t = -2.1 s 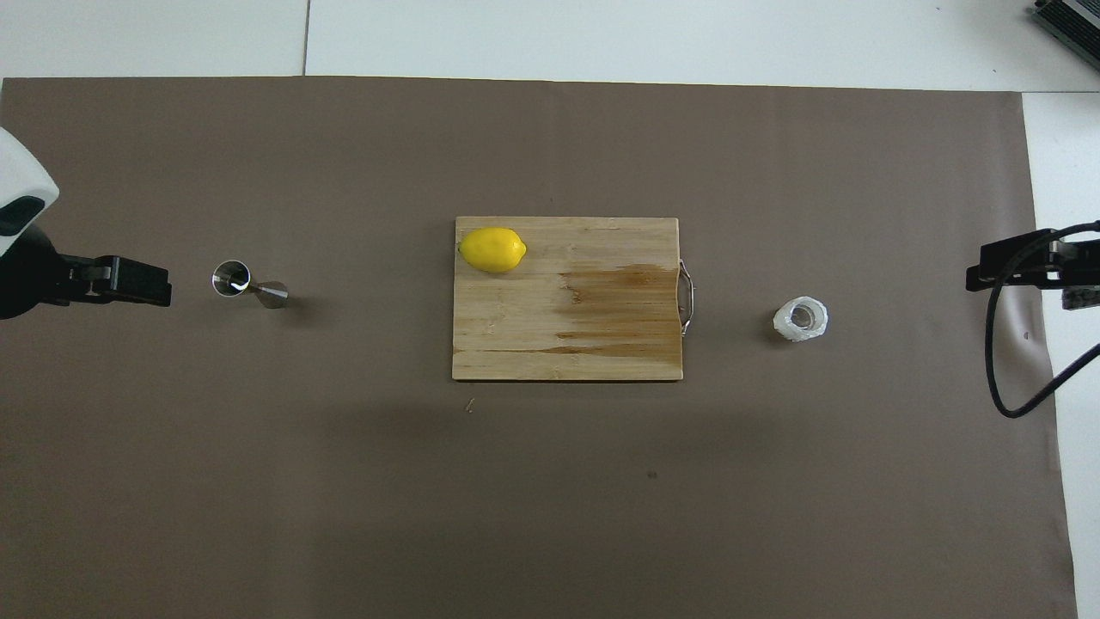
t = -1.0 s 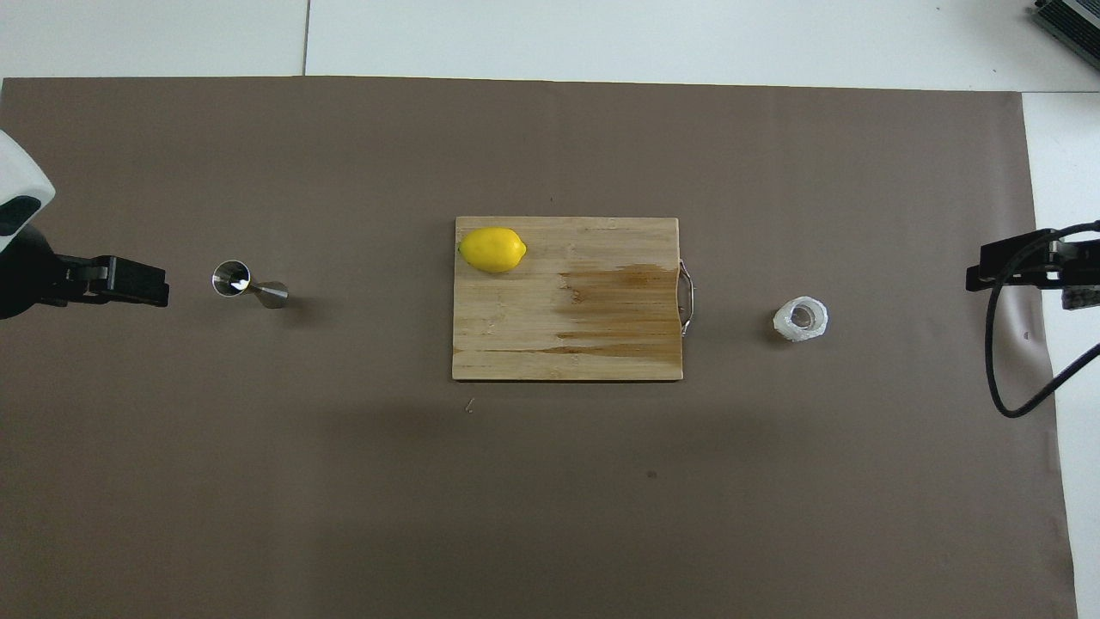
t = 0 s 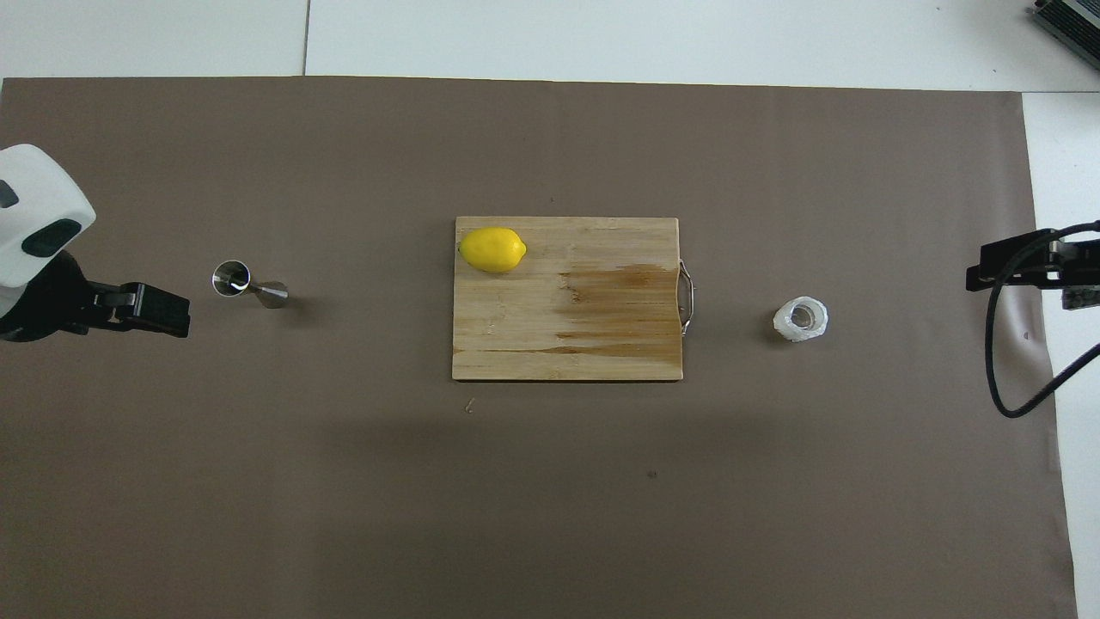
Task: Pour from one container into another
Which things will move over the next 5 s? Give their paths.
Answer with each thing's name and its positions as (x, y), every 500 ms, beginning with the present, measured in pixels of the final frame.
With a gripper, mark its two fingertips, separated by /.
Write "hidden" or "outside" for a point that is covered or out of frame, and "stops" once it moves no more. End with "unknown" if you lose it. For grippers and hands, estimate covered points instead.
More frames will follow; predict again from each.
robot's left gripper: (180, 325)/(86, 322) (185, 309)/(100, 317) (183, 298)/(121, 324) (195, 316)/(146, 353) (203, 290)/(161, 331) (206, 266)/(174, 326) (214, 259)/(184, 325) (229, 262)/(200, 327) (230, 247)/(205, 312) (235, 245)/(215, 308) (239, 248)/(218, 311)

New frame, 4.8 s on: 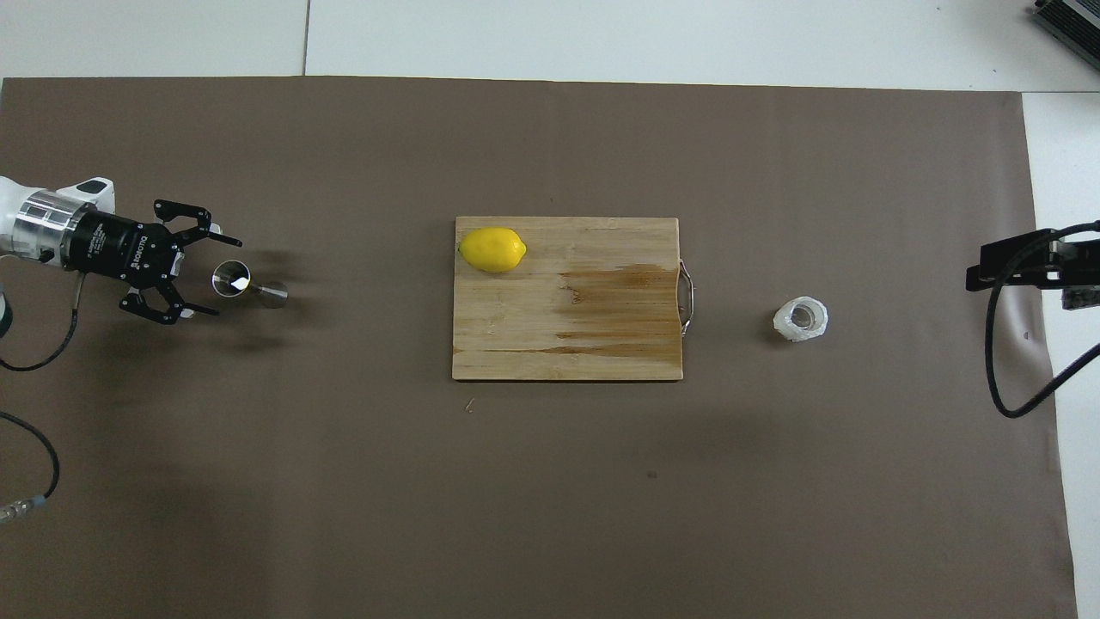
robot's left gripper: (242, 248)/(221, 310) (238, 249)/(217, 312) (241, 251)/(220, 313) (242, 253)/(222, 312) (244, 259)/(227, 308) (245, 264)/(232, 303) (245, 264)/(232, 303) (247, 265)/(235, 300) (244, 262)/(233, 297) stops

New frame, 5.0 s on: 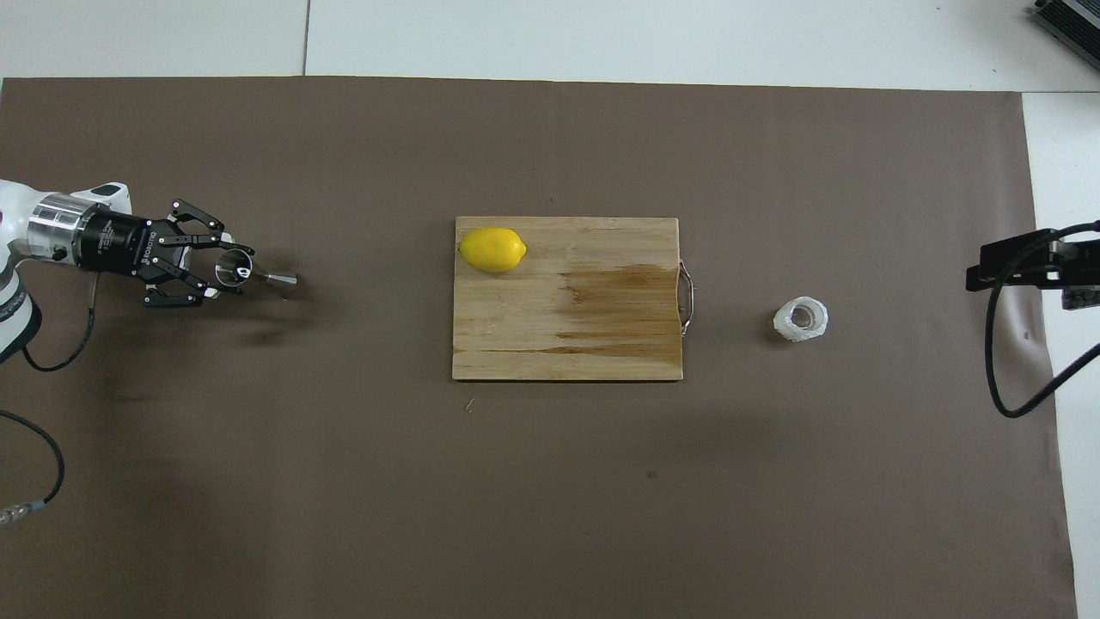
steel jigger: (253, 273) (258, 255) (352, 246) (425, 245) (499, 244) (579, 270) (605, 296) (608, 300) (610, 297) stops
robot's left gripper: (248, 254)/(238, 289) (260, 230)/(250, 268) (345, 221)/(336, 261) (434, 217)/(428, 256) (497, 217)/(497, 255) (577, 244)/(583, 281) (607, 277)/(617, 311) (608, 281)/(621, 313) (614, 279)/(628, 310) stops

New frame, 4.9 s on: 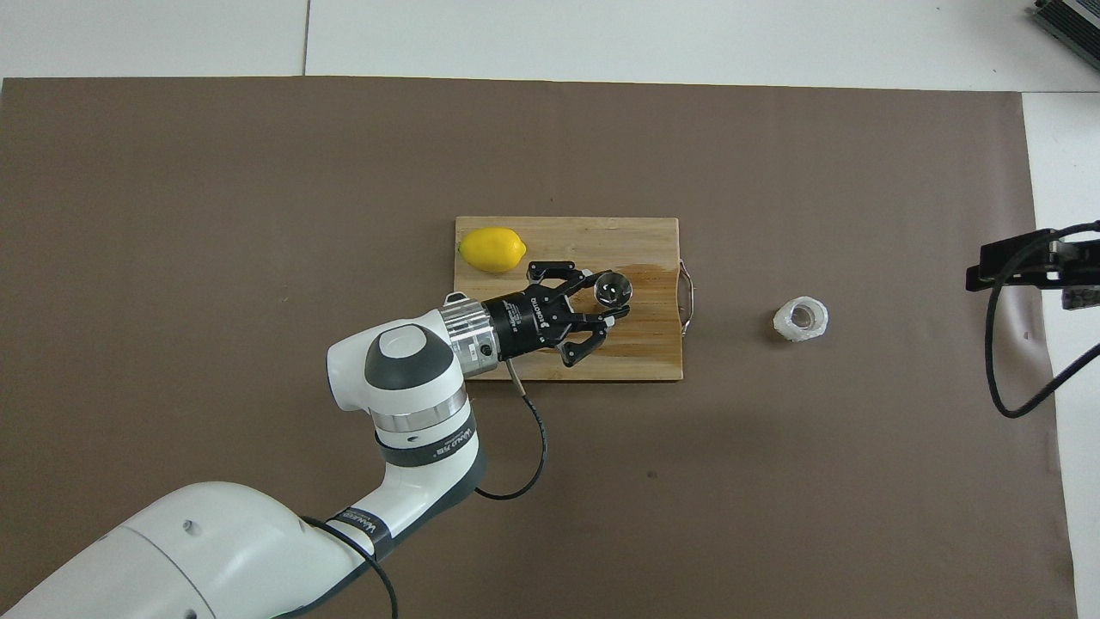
small clear cup: (799, 320) (799, 320) (799, 320) (799, 320) (799, 320) (799, 320) (799, 320) (799, 320) (799, 320) (792, 315) (767, 295)
robot's left gripper: (609, 273)/(624, 304) (606, 271)/(627, 312) (598, 252)/(626, 310) (587, 201)/(608, 270) (544, 172)/(553, 250) (529, 180)/(514, 254) (462, 208)/(418, 266) (382, 231)/(318, 272) (239, 249)/(163, 270) (177, 270)/(86, 280) (147, 281)/(48, 291)
robot's right gripper: (1065, 297)/(974, 280) (1065, 299)/(974, 282) (1065, 293)/(977, 301) (1064, 275)/(1002, 327) (980, 275)/(959, 347) (891, 277)/(893, 342) (822, 284)/(829, 344) (791, 288)/(799, 346) (787, 293)/(793, 348) (781, 299)/(784, 330) (740, 275)/(741, 309)

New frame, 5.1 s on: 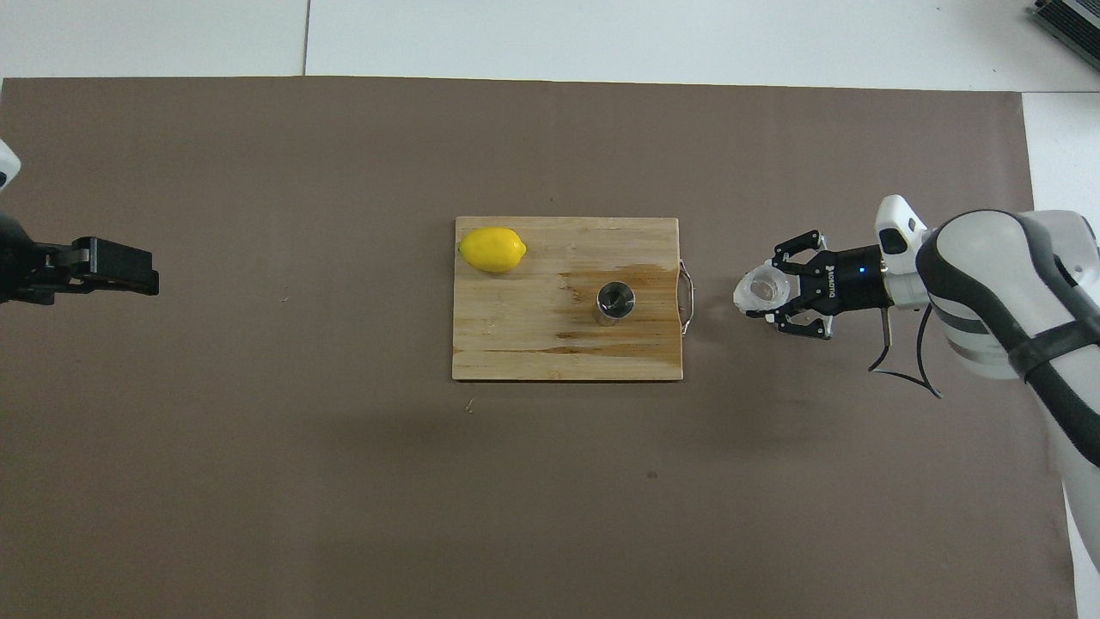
small clear cup: (761, 291) (726, 284) (679, 279) (660, 280) (641, 287) (646, 288) (645, 292) (648, 292) (650, 297) (639, 299) (638, 299)
robot's right gripper: (728, 274)/(729, 308) (694, 269)/(691, 304) (681, 268)/(677, 303) (666, 268)/(662, 304) (658, 272)/(655, 308) (665, 268)/(662, 305) (669, 271)/(666, 309) stops

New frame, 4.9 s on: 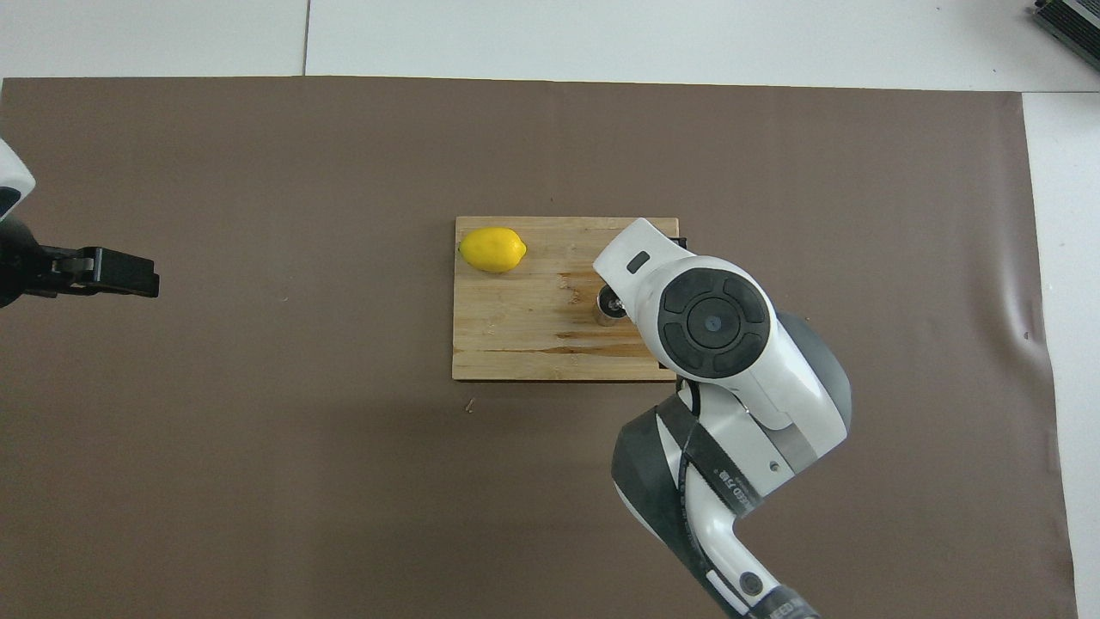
small clear cup: (638, 299) (643, 296) (645, 295) (673, 275) (705, 260) (764, 278) (797, 310) (800, 323) stops
robot's right gripper: (667, 278)/(667, 316) (669, 274)/(666, 312) (661, 273)/(657, 310) (665, 263)/(660, 301) (713, 240)/(709, 278) (771, 264)/(768, 299) (795, 294)/(792, 327) (788, 308)/(785, 339) (807, 283)/(800, 342) (828, 290)/(817, 352) (856, 306)/(826, 359)

